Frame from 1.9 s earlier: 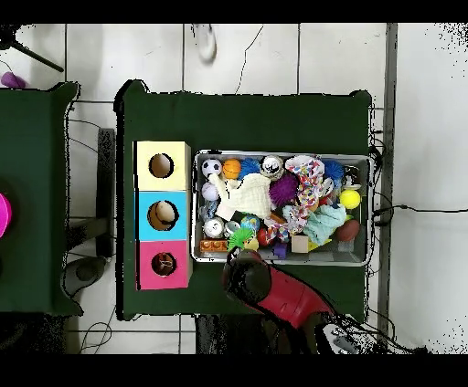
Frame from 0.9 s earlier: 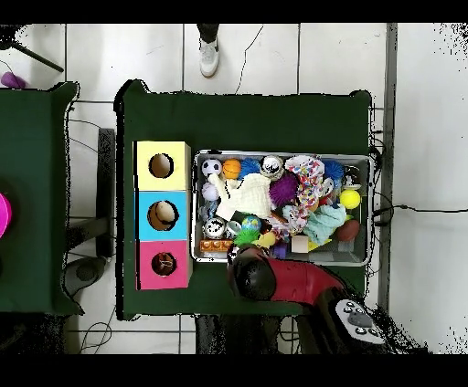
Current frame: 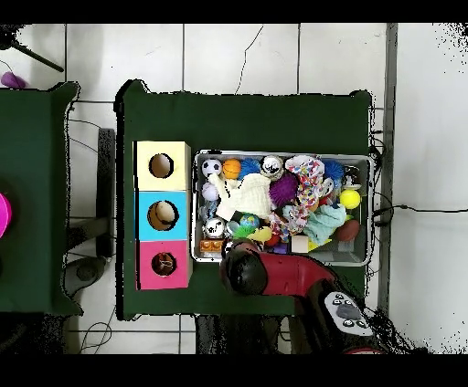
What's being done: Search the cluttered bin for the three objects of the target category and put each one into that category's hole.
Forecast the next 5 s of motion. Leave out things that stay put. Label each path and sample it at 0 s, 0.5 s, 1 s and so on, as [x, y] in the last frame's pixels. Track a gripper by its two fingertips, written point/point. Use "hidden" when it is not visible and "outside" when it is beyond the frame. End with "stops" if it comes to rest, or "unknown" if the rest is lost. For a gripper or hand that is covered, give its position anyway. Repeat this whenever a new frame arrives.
yellow plush duck keychain: [261, 235] [267, 234] [268, 230] [268, 226] hidden hidden hidden hidden hidden [267, 229] [268, 229]
green spiky ball: [244, 237] [248, 238] [251, 244] stops
gripper: [237, 240]/[251, 241] [245, 241]/[259, 241] [263, 236]/[277, 237] [271, 217]/[285, 218] [273, 207]/[273, 207] [269, 204]/[269, 204] [262, 205]/[276, 205] [262, 207]/[277, 206] [259, 220]/[273, 219] [263, 233]/[277, 231] [266, 239]/[279, 237]

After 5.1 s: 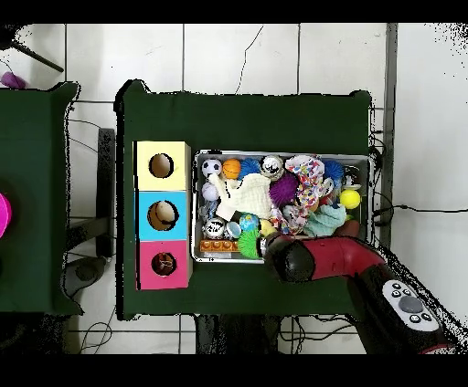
yellow plush duck keychain: [268, 229] [270, 230] [269, 229] [267, 227] [247, 229] [222, 242] [210, 256] [209, 270] [197, 285] [189, 288] [189, 282]
gripper: [266, 239]/[279, 237] [278, 239]/[278, 239] [276, 237]/[276, 237] [277, 235]/[277, 235] [265, 235]/[265, 235] [234, 248]/[234, 248] [220, 265]/[220, 265] [219, 277]/[219, 277] [208, 293]/[208, 293] [199, 299]/[199, 299] [196, 291]/[196, 291]

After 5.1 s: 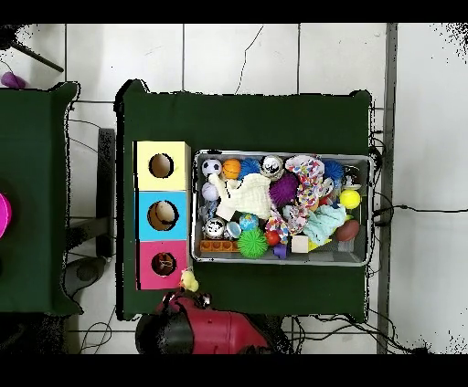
yellow plush duck keychain: [189, 281] [178, 290] [165, 304] [168, 301] [171, 295] [170, 294] [167, 292] [166, 289] [164, 285] [155, 268] [162, 248]
gripper: [195, 291]/[195, 291] [186, 297]/[186, 297] [174, 310]/[174, 310] [176, 311]/[176, 311] [178, 304]/[178, 304] [175, 304]/[175, 304] [172, 302]/[172, 302] [168, 297]/[168, 297] [165, 296]/[165, 296] [159, 281]/[159, 281] [164, 260]/[164, 260]

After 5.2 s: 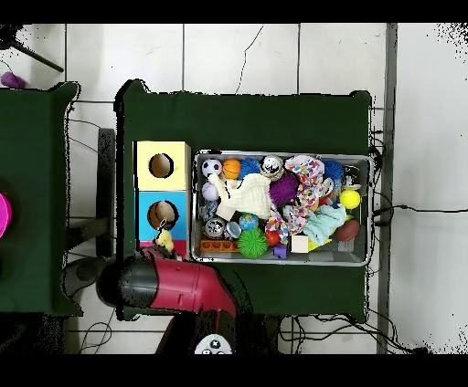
yellow plush duck keychain: [165, 240] [175, 231] [174, 237] [171, 252] [168, 262] [160, 265] [154, 265] [159, 262] [162, 261] stops
gripper: [169, 253]/[169, 253] [183, 240]/[183, 240] [181, 244]/[181, 244] [176, 262]/[176, 262] [176, 273]/[176, 273] [168, 274]/[168, 274] [162, 273]/[162, 273] [166, 269]/[166, 269] [174, 258]/[174, 258] [174, 257]/[174, 257] [165, 254]/[176, 254]

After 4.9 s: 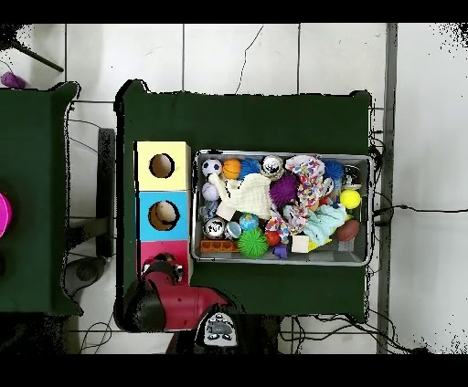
gripper: [165, 254]/[176, 254] [165, 254]/[176, 254] [166, 253]/[177, 254] [166, 254]/[177, 255] [171, 256]/[173, 256] [173, 261]/[173, 261] [173, 265]/[173, 265] [166, 267]/[173, 267] [164, 264]/[179, 265] [166, 264]/[181, 265] [166, 272]/[181, 273]

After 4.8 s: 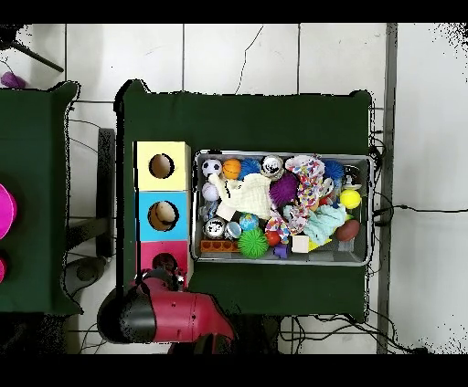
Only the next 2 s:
magenta bowl: [3, 212] [3, 211] [4, 201] [5, 200] [7, 191]
gripper: [166, 266]/[181, 267] [166, 275]/[181, 276] [172, 275]/[176, 276] [178, 272]/[178, 272] [185, 271]/[185, 271]

